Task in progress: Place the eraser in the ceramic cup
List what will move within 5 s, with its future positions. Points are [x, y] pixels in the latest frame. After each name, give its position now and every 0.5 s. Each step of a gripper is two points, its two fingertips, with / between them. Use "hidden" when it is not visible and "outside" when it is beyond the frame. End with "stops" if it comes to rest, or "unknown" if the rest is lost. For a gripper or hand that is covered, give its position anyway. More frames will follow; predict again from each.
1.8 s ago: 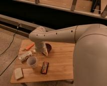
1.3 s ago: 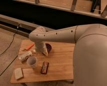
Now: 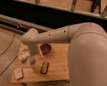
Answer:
robot's right gripper: [32, 60]/[43, 57] [21, 67]/[32, 61] [12, 73]/[23, 64] [12, 73]/[22, 65] [13, 76]/[23, 69] [13, 77]/[23, 71] [13, 79]/[23, 71] [12, 75]/[22, 68] [12, 76]/[22, 69] [14, 74]/[23, 68] [17, 71]/[20, 70]

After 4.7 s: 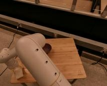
beige rectangular eraser: [19, 73] [18, 73] [17, 68] [18, 63] [22, 60] [26, 58] [29, 58] [30, 58] [31, 59] [32, 59] [32, 59]
robot's right gripper: [16, 73]/[22, 69] [18, 70]/[18, 69] [17, 65]/[18, 65] [17, 59]/[18, 59] [22, 55]/[23, 55] [26, 54]/[26, 54] [28, 54]/[29, 54] [30, 55]/[31, 54] [30, 56]/[33, 54] [26, 57]/[36, 52] [25, 58]/[37, 52]

